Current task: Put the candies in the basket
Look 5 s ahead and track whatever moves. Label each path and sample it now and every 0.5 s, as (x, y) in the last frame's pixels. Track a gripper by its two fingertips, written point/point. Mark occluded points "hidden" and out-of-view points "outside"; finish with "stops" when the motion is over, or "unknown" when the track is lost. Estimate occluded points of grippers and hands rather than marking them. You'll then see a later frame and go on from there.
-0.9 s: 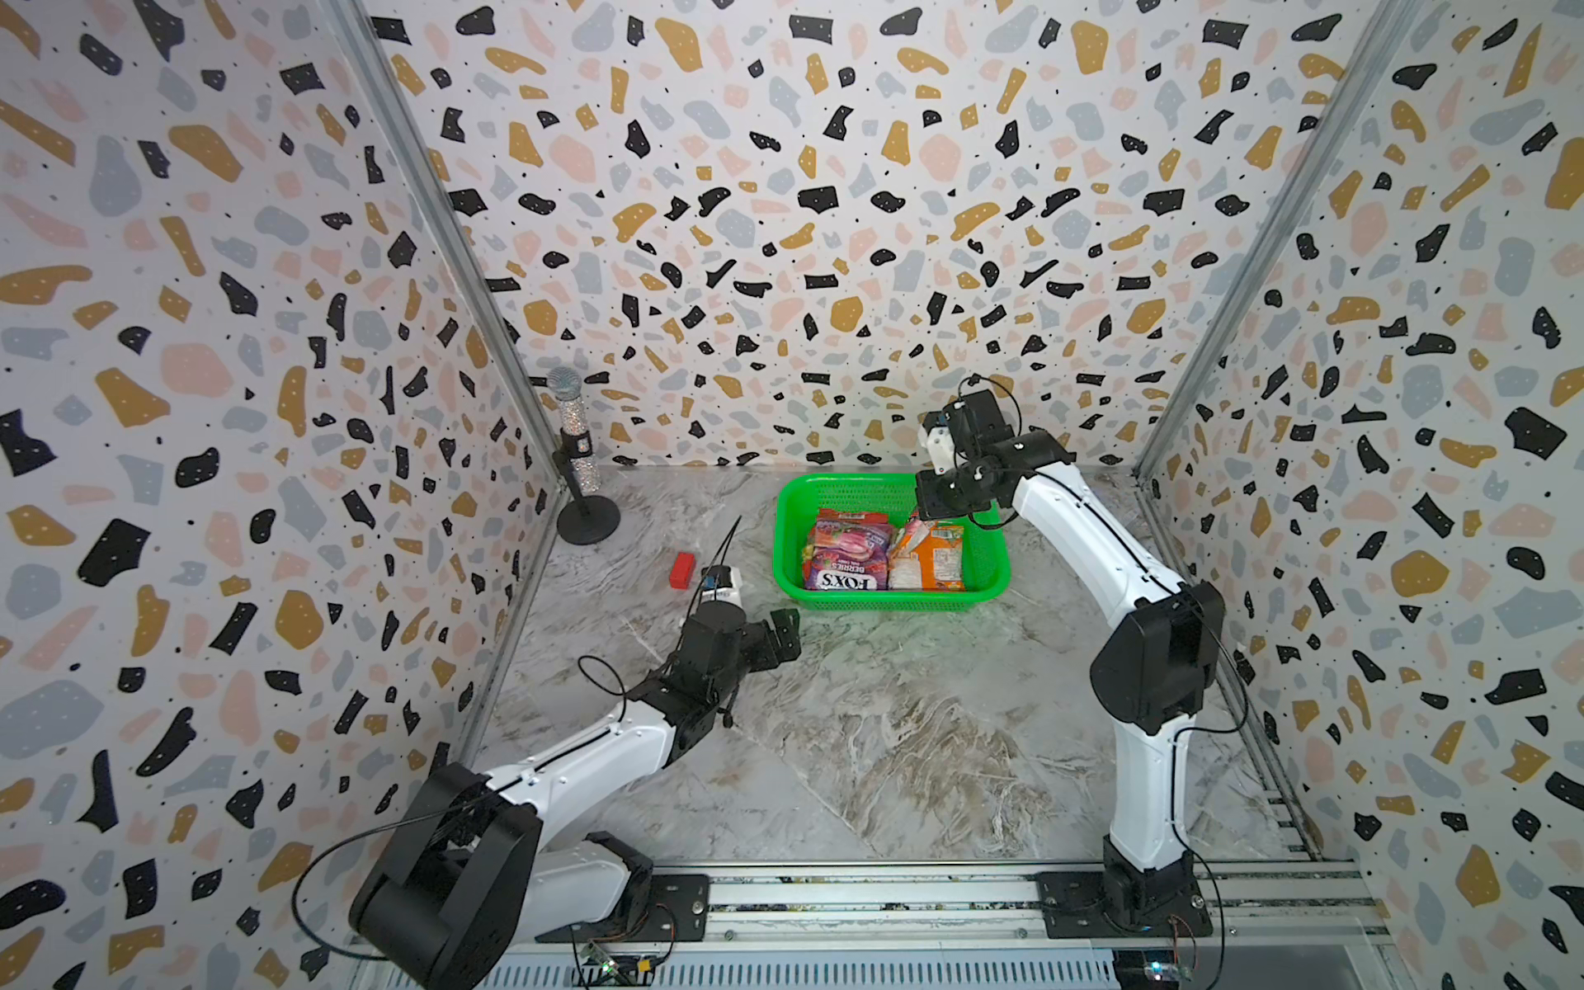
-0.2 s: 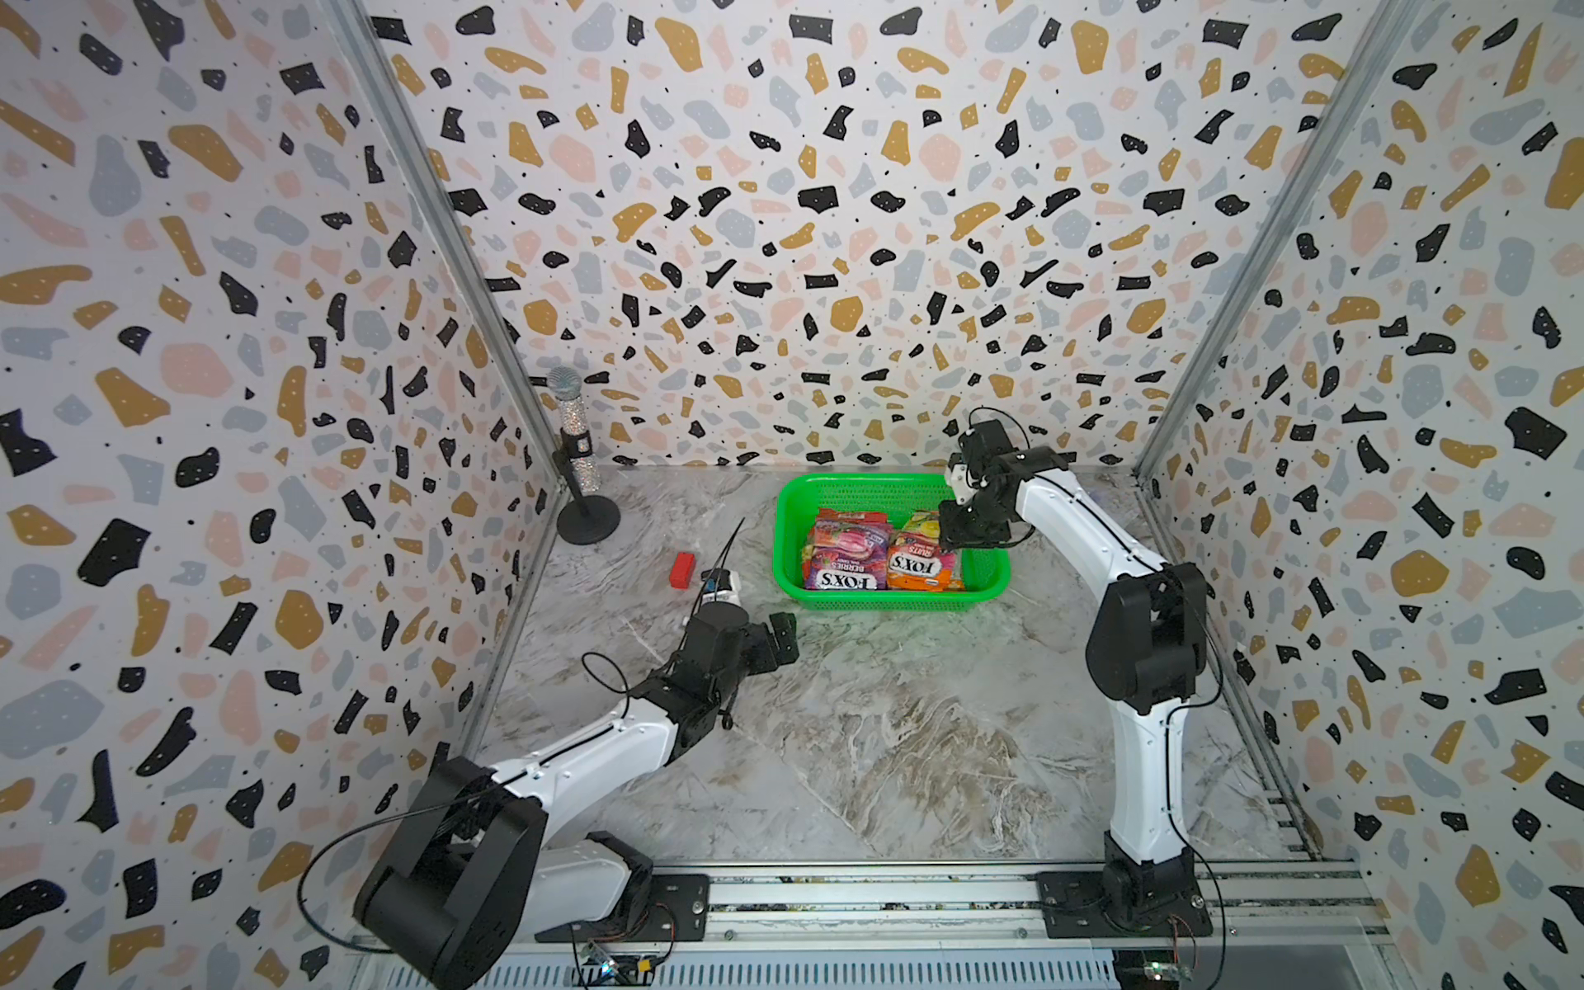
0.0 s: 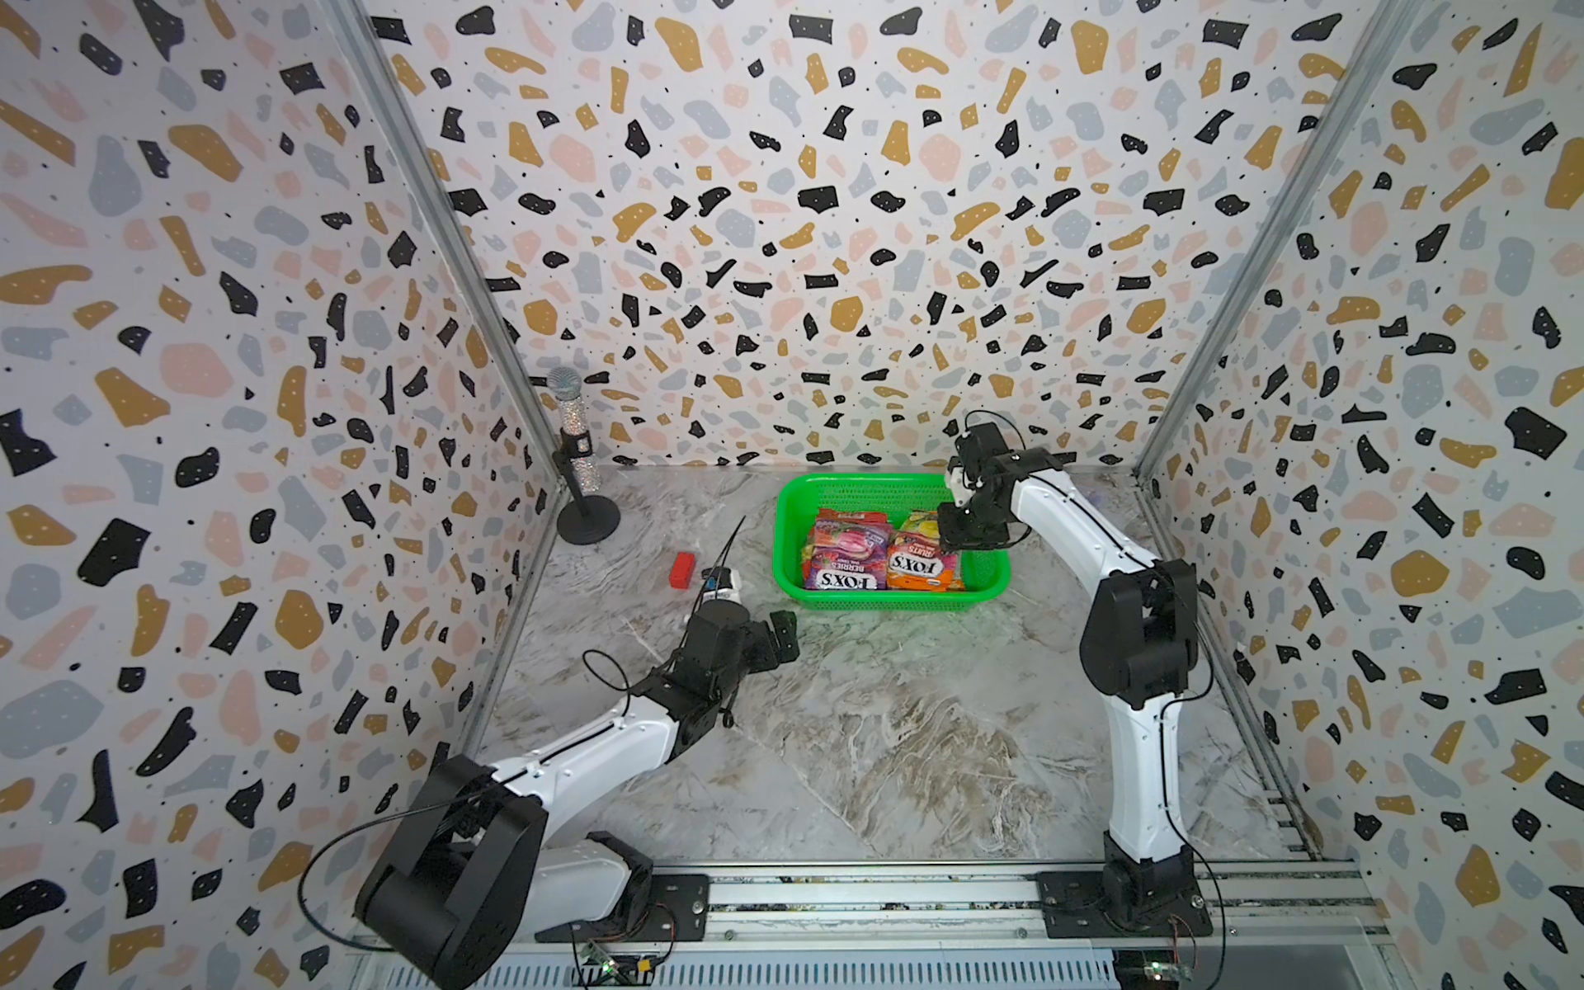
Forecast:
right gripper: (941, 522)/(945, 542) (937, 521)/(939, 540) (915, 522)/(918, 541) (910, 538)/(915, 554) (921, 549)/(927, 564) (932, 530)/(935, 547) (923, 527)/(925, 544) (906, 523)/(911, 540) (938, 522)/(945, 548) (982, 580)/(1006, 582) (992, 587)/(1032, 580)

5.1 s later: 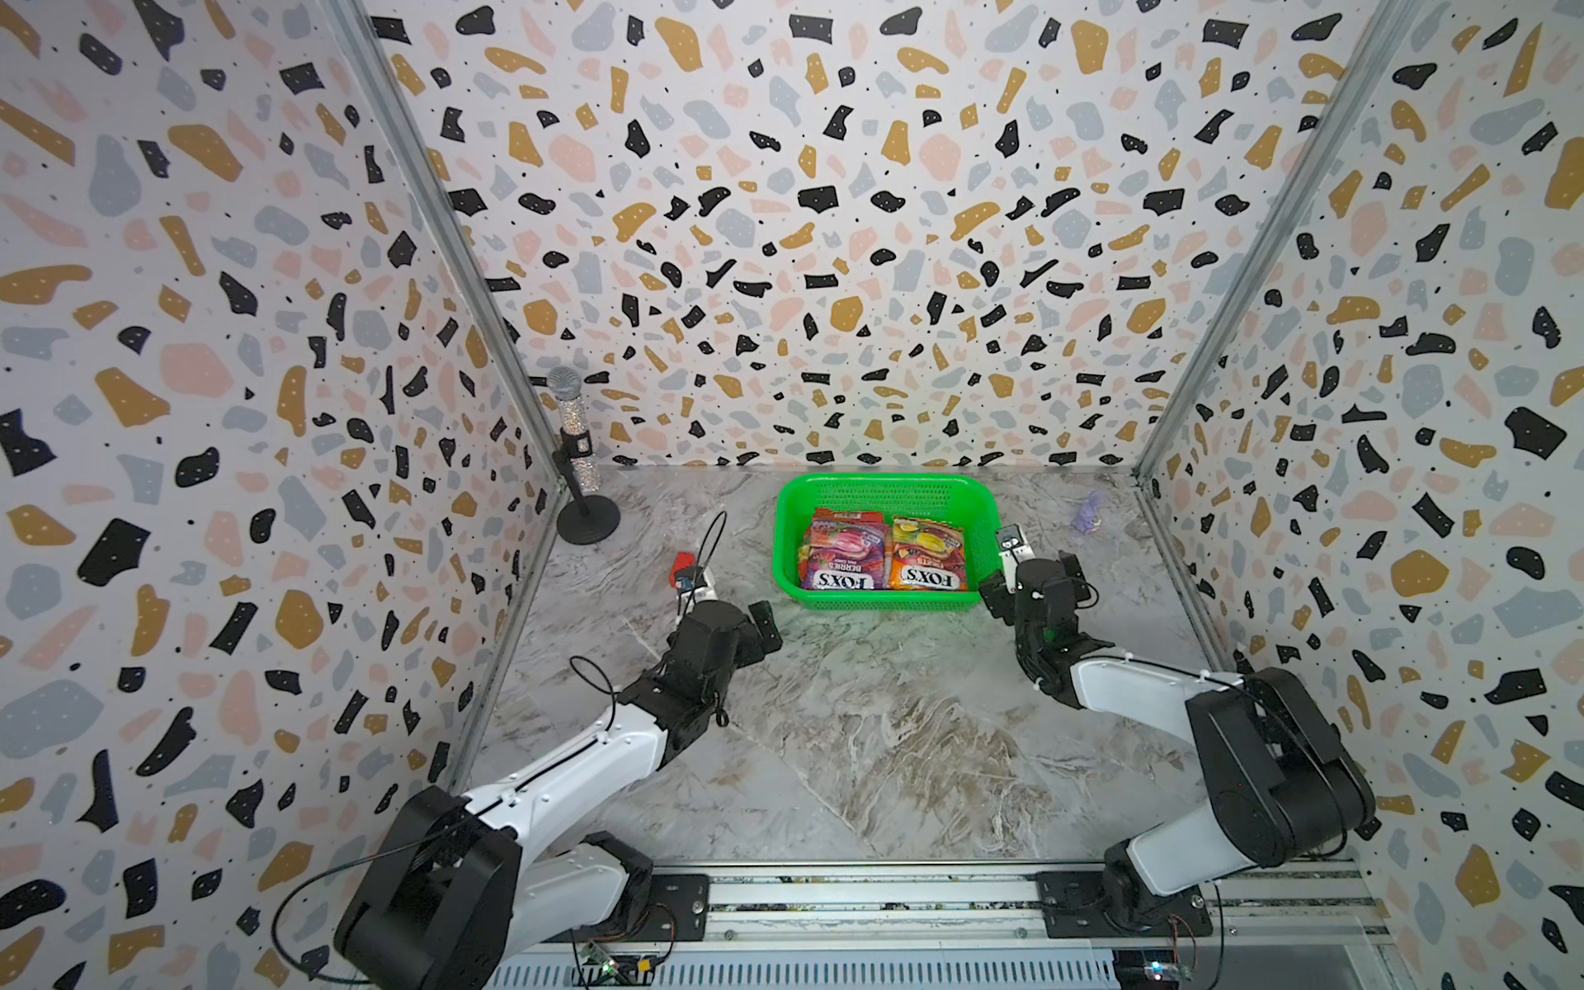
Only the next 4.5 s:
left gripper: (750, 609)/(777, 634) (750, 609)/(777, 634) (750, 609)/(777, 634) (690, 616)/(755, 614) (664, 610)/(732, 616) (615, 633)/(684, 630) stops
right gripper: (993, 587)/(1035, 579) (1044, 634)/(1109, 634) stops

